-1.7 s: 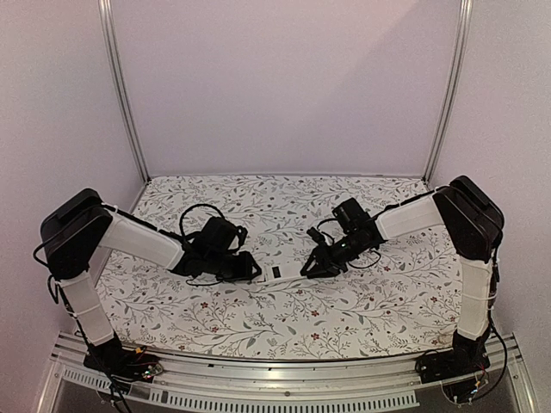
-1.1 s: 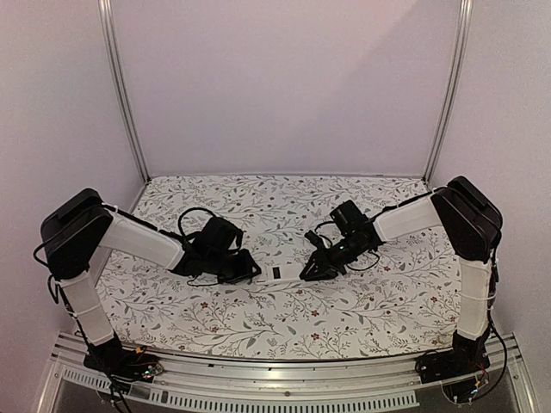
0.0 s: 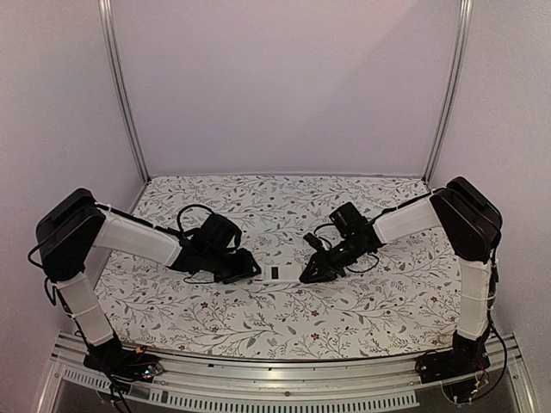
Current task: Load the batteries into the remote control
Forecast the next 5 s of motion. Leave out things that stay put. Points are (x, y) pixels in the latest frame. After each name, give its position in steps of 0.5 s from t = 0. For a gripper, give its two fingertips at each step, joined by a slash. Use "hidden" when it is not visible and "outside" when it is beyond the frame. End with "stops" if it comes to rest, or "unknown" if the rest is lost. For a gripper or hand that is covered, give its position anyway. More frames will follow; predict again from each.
robot's right gripper: (301, 280)/(304, 281) (297, 277)/(306, 281) (302, 272)/(309, 276) (302, 273)/(308, 276) (302, 275)/(307, 277) (300, 279)/(305, 280) (305, 274)/(314, 276) (303, 266)/(313, 267) (301, 272)/(306, 273) (299, 276)/(303, 277) (299, 276)/(303, 277)

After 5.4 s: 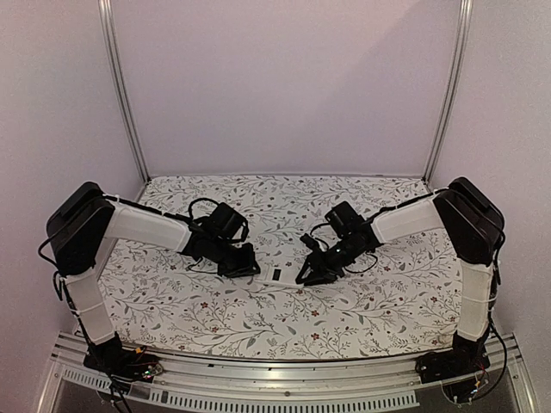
robot's left gripper: (255, 273)/(260, 272) (249, 271)/(261, 268) (245, 263)/(258, 259) (247, 265)/(260, 260) (243, 270)/(256, 263) (244, 268)/(256, 261) (244, 268)/(256, 261) (243, 268)/(256, 261) (245, 267)/(255, 262) (252, 267)/(260, 263) (254, 274)/(260, 272)
robot's right gripper: (297, 282)/(304, 284) (306, 287)/(321, 285) (288, 272)/(301, 253) (272, 293)/(279, 264) (267, 293)/(271, 262) (264, 290)/(267, 261) (263, 287)/(265, 263) (262, 284)/(264, 265) (262, 288)/(266, 261) (273, 286)/(278, 260) (277, 287)/(281, 266)

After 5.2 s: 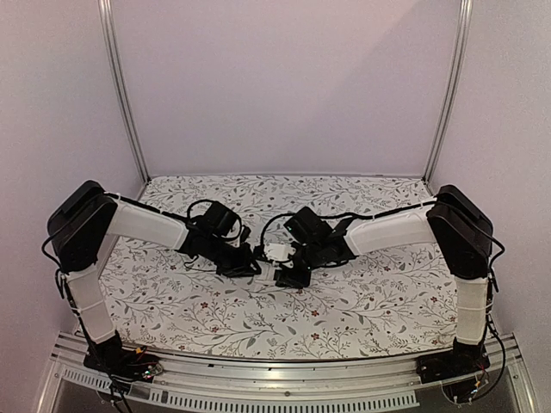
robot's right gripper: (277, 284)/(281, 268) (274, 286)/(277, 269) (283, 288)/(290, 265) (287, 289)/(293, 268) (287, 287)/(290, 271) stops

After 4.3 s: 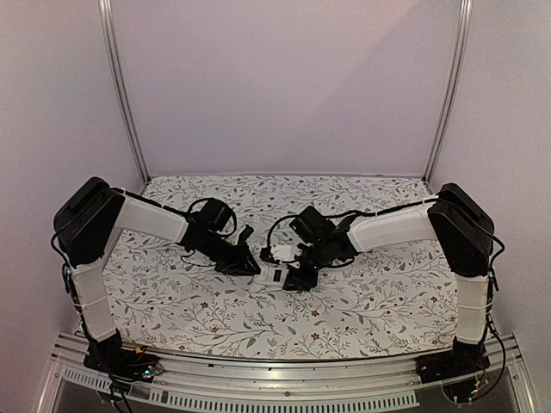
white remote control: (281, 276) (280, 276) (280, 276) (280, 276) (281, 276) (285, 277) (284, 277) (278, 276) (273, 276) stops
robot's left gripper: (256, 274)/(259, 273) (256, 274)/(258, 274) (254, 275)/(256, 274) (256, 275)/(259, 274) (259, 276)/(262, 276) (265, 277)/(268, 277) (261, 277)/(268, 276) (253, 276)/(263, 275) (251, 277)/(259, 276) (248, 277)/(260, 276) (242, 276)/(255, 273)

